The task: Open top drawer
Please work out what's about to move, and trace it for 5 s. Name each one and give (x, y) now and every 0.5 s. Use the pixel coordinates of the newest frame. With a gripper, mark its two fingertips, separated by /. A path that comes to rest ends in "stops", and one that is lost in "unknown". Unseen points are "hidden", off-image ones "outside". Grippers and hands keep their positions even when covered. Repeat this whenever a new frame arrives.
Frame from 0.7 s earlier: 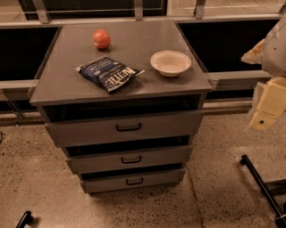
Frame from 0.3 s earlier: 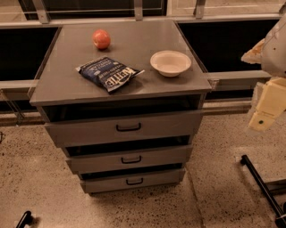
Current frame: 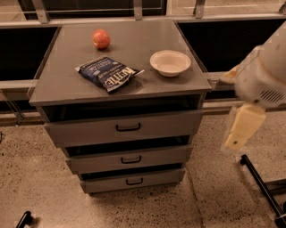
grey drawer with black handle: (124, 123) (124, 123) (124, 123) (124, 123) (124, 123) (124, 123) (124, 123) (124, 124) (125, 126) (125, 129) (125, 132)
robot gripper: (227, 151)/(222, 79) (211, 172)/(205, 102) (195, 176)/(187, 111) (181, 170)/(172, 112) (169, 162)/(164, 110) (161, 155)/(158, 106) (159, 149)/(157, 105) (159, 145)/(158, 109) (161, 138)/(159, 118) (162, 138)/(159, 121) (163, 140)/(159, 121)

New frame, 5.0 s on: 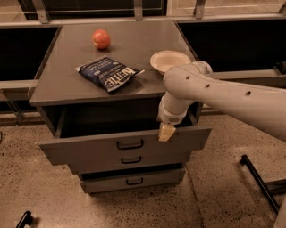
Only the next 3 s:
grey drawer with black handle: (125, 132) (125, 131) (125, 130) (125, 134) (126, 139) (126, 143) (126, 148)
robot gripper: (163, 140)/(159, 121) (163, 145)/(158, 120) (164, 151)/(158, 118) (167, 155)/(159, 130) (173, 164)/(164, 139) (181, 175)/(171, 147) (189, 185)/(177, 155)

